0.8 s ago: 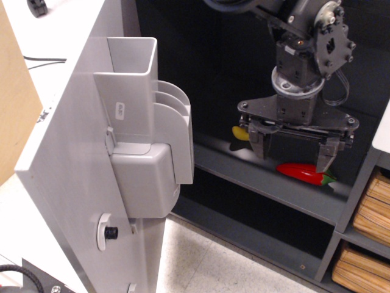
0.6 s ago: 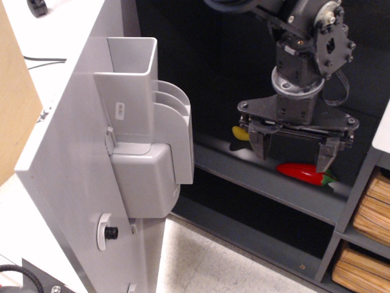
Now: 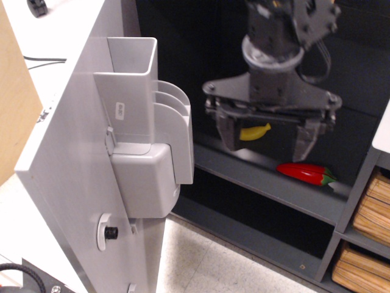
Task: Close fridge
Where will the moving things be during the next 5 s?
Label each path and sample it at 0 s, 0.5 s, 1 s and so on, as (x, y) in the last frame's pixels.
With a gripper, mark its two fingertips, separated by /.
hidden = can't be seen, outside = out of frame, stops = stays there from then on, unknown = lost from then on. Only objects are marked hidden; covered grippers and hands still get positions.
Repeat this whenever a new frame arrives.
gray fridge door: (105, 160) (105, 160) (105, 160) (105, 160) (126, 157) (178, 151) (230, 145) (228, 147) (228, 147) (235, 142) (248, 131)
black robot gripper: (232, 151)/(297, 161) (160, 132)/(236, 143) (87, 109)/(170, 118) (20, 94)/(103, 97) (46, 112)/(125, 113) (153, 103)/(231, 100) (260, 93)/(336, 87) (230, 102)/(307, 99) (207, 142)/(274, 148) (223, 167)/(279, 180) (263, 155)/(314, 163)

